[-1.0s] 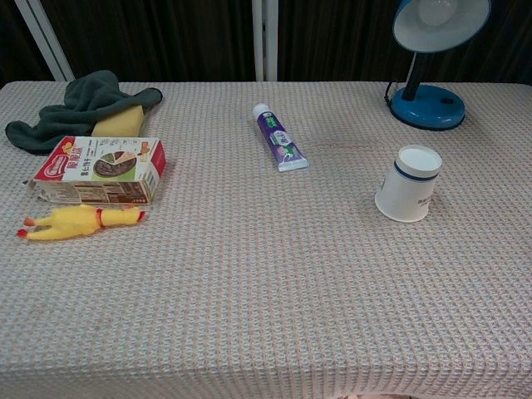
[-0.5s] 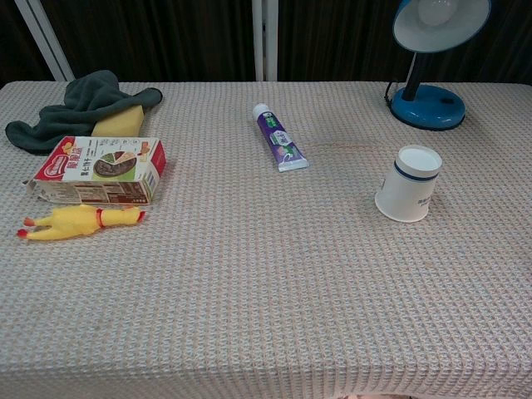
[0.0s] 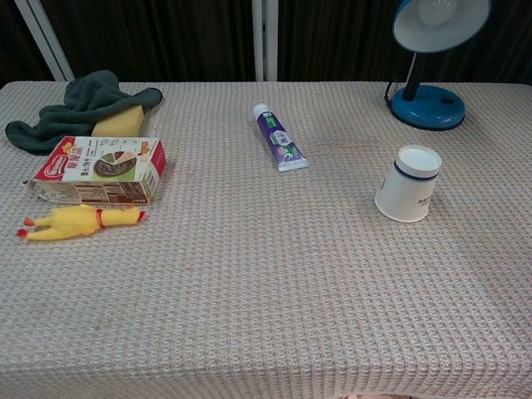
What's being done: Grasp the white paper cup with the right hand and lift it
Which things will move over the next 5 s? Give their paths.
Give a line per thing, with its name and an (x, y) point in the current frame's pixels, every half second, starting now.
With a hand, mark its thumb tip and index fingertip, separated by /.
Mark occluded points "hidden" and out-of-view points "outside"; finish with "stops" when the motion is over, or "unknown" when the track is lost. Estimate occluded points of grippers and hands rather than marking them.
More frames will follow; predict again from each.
white paper cup: (407, 185) (407, 185) (407, 185) (406, 183) (399, 173) (381, 174) (391, 204) (404, 211) (404, 212) (407, 214) (416, 215)
five-fingered robot hand: outside (482, 175)/(415, 89) (438, 186)/(378, 114) (425, 186)/(385, 144) (419, 177)/(392, 142) (404, 182)/(387, 138) (415, 217)/(394, 160) (448, 225)/(417, 136) (443, 217)/(387, 131) (414, 239)/(368, 188) (408, 232)/(378, 195)

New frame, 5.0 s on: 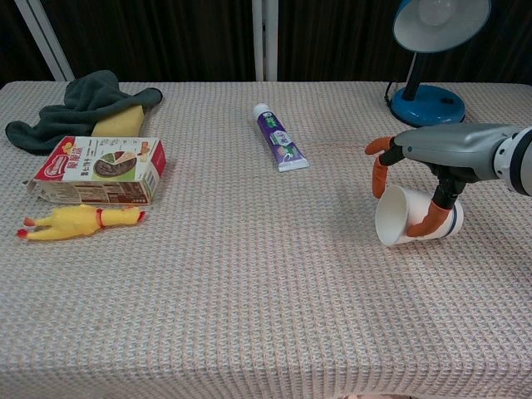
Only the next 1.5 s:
white paper cup: (416, 215) (395, 183) (381, 173) (384, 196)
five-fingered robot hand: (408, 232)/(378, 195) (389, 195)/(368, 156) (380, 179)/(369, 136) (387, 203)/(376, 157)

